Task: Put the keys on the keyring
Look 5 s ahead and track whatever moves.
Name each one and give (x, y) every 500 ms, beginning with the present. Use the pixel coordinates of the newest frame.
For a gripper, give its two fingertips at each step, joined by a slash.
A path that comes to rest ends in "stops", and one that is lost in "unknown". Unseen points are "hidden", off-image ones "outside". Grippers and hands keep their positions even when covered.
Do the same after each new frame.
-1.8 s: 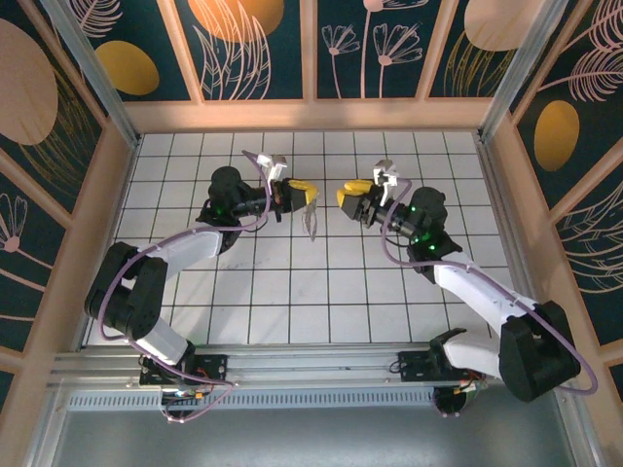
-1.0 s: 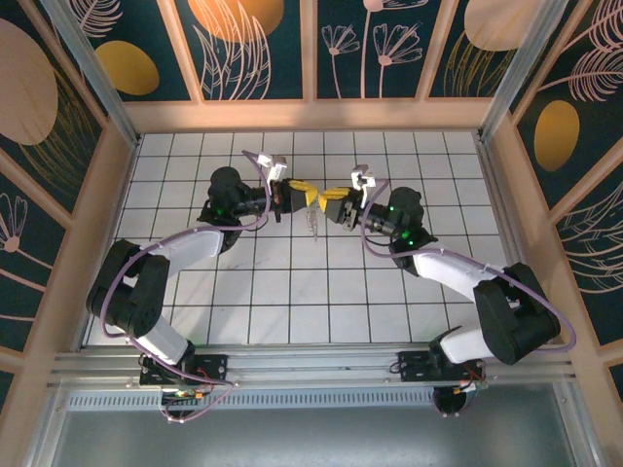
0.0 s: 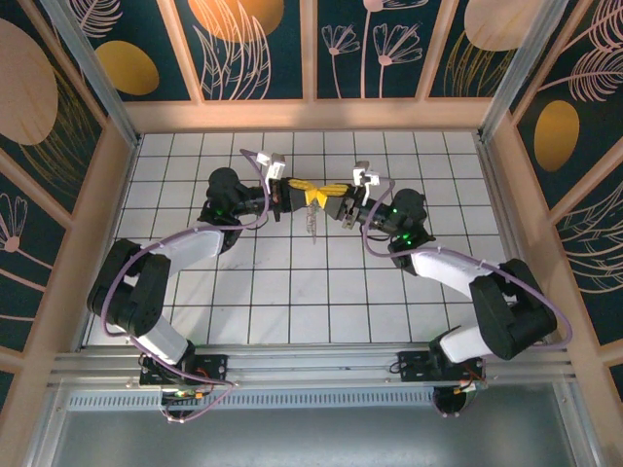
robot's left gripper: (317, 191)/(317, 191) (318, 191)/(318, 191) (317, 191)/(317, 191) (317, 189)/(318, 193) (314, 178)/(316, 185) (309, 179)/(311, 187) (310, 187)/(311, 195) (312, 192)/(312, 198) (313, 197)/(313, 198) (314, 196)/(314, 196) (317, 182)/(317, 189)

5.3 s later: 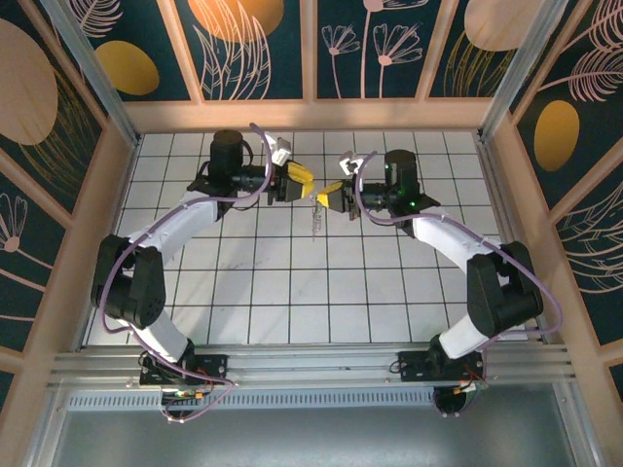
metal keyring plate with small rings: (316, 217) (317, 218) (317, 219) (315, 220) (315, 216) (315, 215) (314, 212) (314, 215) (302, 212) (291, 208) (305, 209)
robot's left gripper: (312, 178)/(313, 186) (310, 185)/(310, 192) (311, 188)/(311, 195) (315, 191)/(314, 199) (316, 194)/(316, 196) (316, 194)/(316, 194) (315, 189)/(315, 189) (316, 188)/(316, 188) (312, 187)/(312, 187) (310, 183)/(310, 183) (311, 179)/(311, 179)
robot's right gripper: (320, 197)/(320, 197) (320, 199)/(320, 199) (320, 198)/(320, 198) (319, 196)/(319, 196) (319, 195)/(319, 195) (321, 196)/(323, 192) (325, 198)/(328, 191) (321, 197)/(321, 197) (313, 197)/(313, 196) (309, 191)/(309, 191) (300, 198)/(306, 193)

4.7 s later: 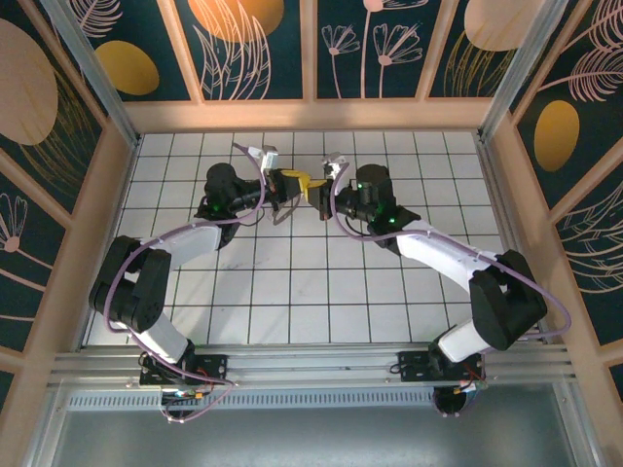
metal keyring plate with small rings: (287, 206) (316, 211) (322, 215) (311, 219) (315, 217) (316, 225) (313, 227) (314, 229) (316, 230) (317, 231) (321, 227)
key with green tag: (306, 189) (319, 192) (320, 194) (320, 199) (321, 201) (322, 206) (322, 207) (322, 209) stops
robot's left gripper: (309, 178)/(309, 178) (317, 184)/(317, 184) (318, 189)/(318, 189) (319, 192)/(319, 192) (319, 193)/(319, 193) (319, 199)/(319, 199) stops
robot's right gripper: (305, 189)/(305, 189) (317, 203)/(323, 197) (339, 185)/(345, 179) (333, 189)/(337, 184) (330, 205)/(335, 198) (322, 212)/(327, 204) (320, 212)/(321, 209) (322, 220)/(325, 210) (322, 221)/(324, 210) (321, 219)/(321, 218) (323, 219)/(323, 219)

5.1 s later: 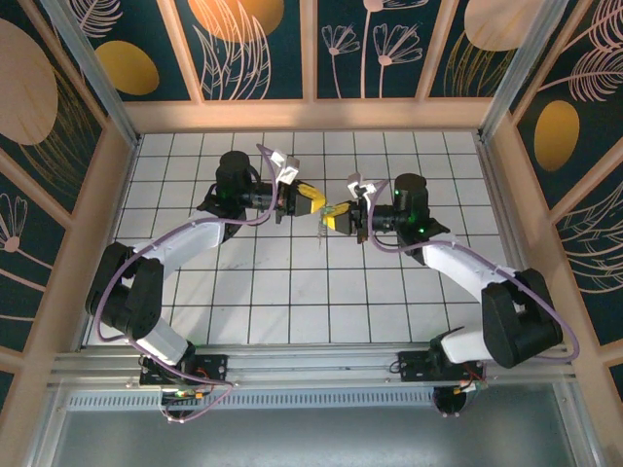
metal keyring plate with small rings: (322, 226) (319, 224) (322, 221) (325, 218) (328, 216) (331, 213) (331, 209) (318, 201) (309, 184) (313, 194) (310, 203)
key with green tag: (328, 209) (328, 202) (330, 200) (332, 197) (334, 194) (337, 191) (338, 188) (329, 182) (323, 166) (322, 195) (317, 223)
robot's left gripper: (324, 200)/(324, 200) (324, 197)/(324, 197) (323, 195)/(323, 195) (322, 194)/(322, 194) (321, 194)/(321, 194) (321, 194)/(321, 194) (321, 195)/(321, 195) (301, 184)/(302, 185) (290, 172)/(292, 174) (287, 174)/(289, 176) (287, 176)/(290, 179)
robot's right gripper: (325, 218)/(325, 218) (327, 208)/(327, 208) (328, 205)/(328, 205) (331, 201)/(331, 200) (326, 198)/(326, 198) (331, 195)/(331, 195) (337, 194)/(338, 194) (328, 184)/(328, 184) (323, 166)/(324, 166) (321, 204)/(321, 204) (318, 224)/(318, 224)

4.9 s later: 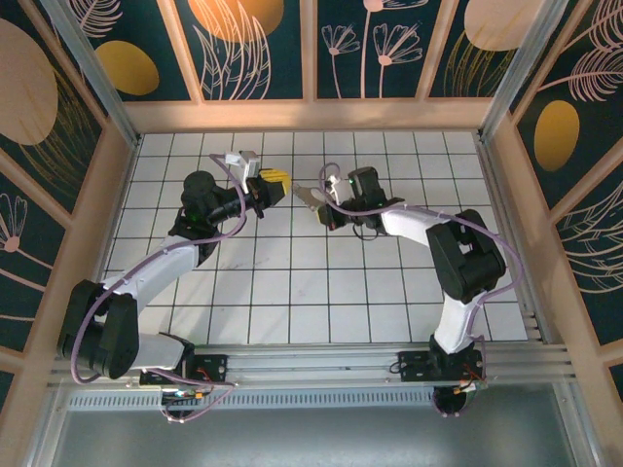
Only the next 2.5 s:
metal keyring plate with small rings: (310, 199) (313, 219) stops
key with green tag: (319, 217) (308, 249) (309, 256) stops
robot's left gripper: (287, 176)/(290, 179) (287, 178)/(290, 181) (283, 177)/(289, 183) (220, 173)/(254, 183) (163, 210)/(200, 204) (169, 221)/(204, 217)
robot's right gripper: (319, 215)/(319, 215) (310, 248)/(314, 246) (309, 256)/(324, 247) (370, 193)/(401, 194) (420, 201)/(453, 210) (423, 216)/(456, 223)

